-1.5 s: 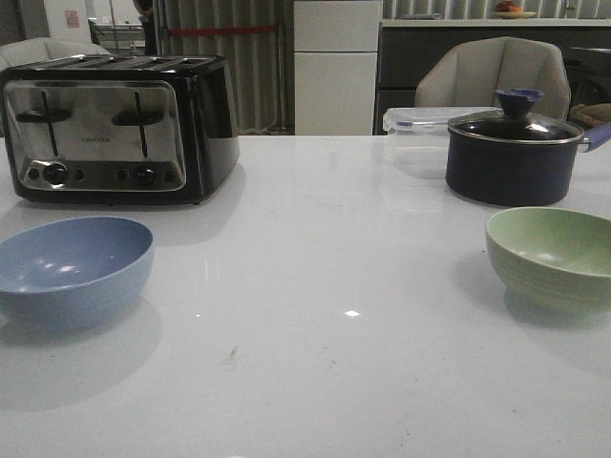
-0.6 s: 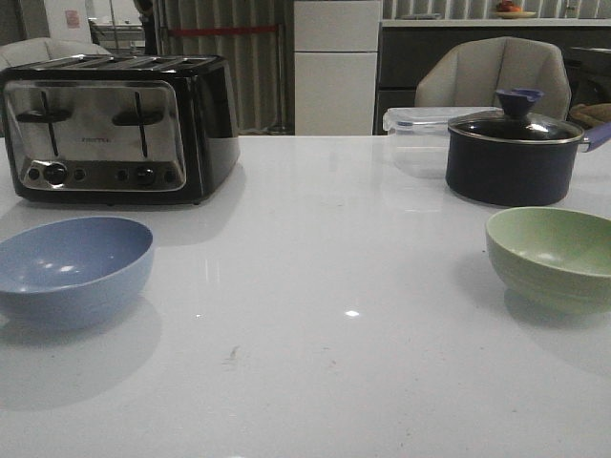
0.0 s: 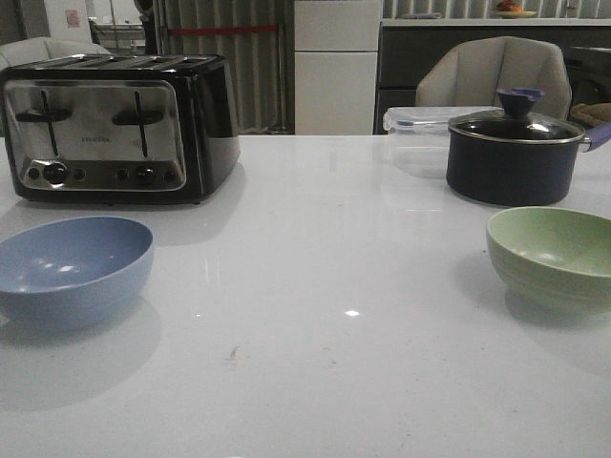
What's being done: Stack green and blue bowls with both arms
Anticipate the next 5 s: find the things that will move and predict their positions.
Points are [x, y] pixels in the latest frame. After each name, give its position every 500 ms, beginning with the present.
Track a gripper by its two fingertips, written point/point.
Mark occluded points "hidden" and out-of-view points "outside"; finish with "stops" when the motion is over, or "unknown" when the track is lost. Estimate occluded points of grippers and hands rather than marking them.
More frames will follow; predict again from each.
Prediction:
green bowl: [560, 260] [560, 260] [560, 260] [560, 260] [560, 260] [560, 260] [560, 260] [560, 260] [560, 260] [560, 260] [548, 247]
robot's right gripper: outside outside outside outside outside outside outside outside outside [606, 261]/outside outside

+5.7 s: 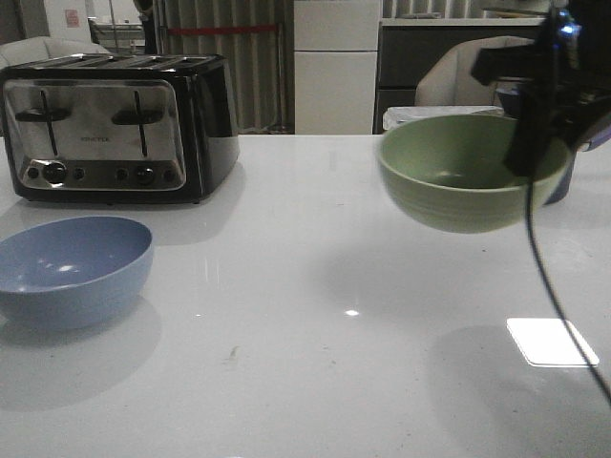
green bowl: [474, 173] [334, 247] [300, 293] [297, 299] stops
blue bowl: [70, 272] [70, 272] [70, 272] [70, 272] [70, 272] [70, 272] [70, 272] [70, 272] [70, 272] [70, 269] [149, 174]
robot's left gripper: outside outside outside outside outside outside outside outside outside/[32, 285] [10, 284]/[24, 283] [81, 165]/[94, 164]
robot's right gripper: [520, 181]/[542, 181] [356, 243]/[375, 244] [337, 282]/[377, 281] [352, 155]/[396, 155] [577, 160]/outside outside outside stops

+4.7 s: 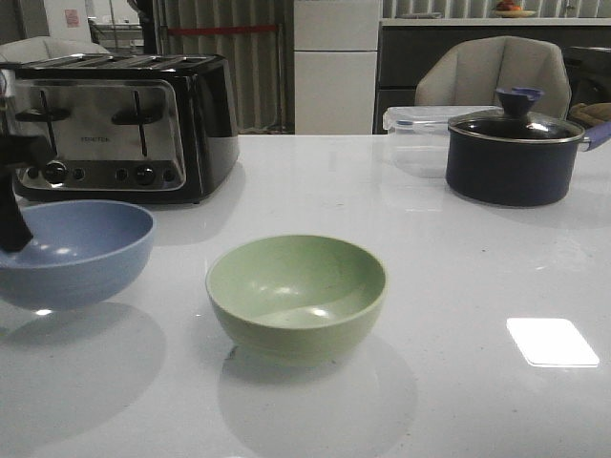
blue bowl: [70, 254] [197, 131] [267, 226] [295, 271] stops
robot's left gripper: [9, 265]/[23, 263] [157, 128]/[170, 128] [247, 221]/[259, 223] [243, 245]/[277, 251] [211, 64]/[251, 65] outside outside outside outside outside outside

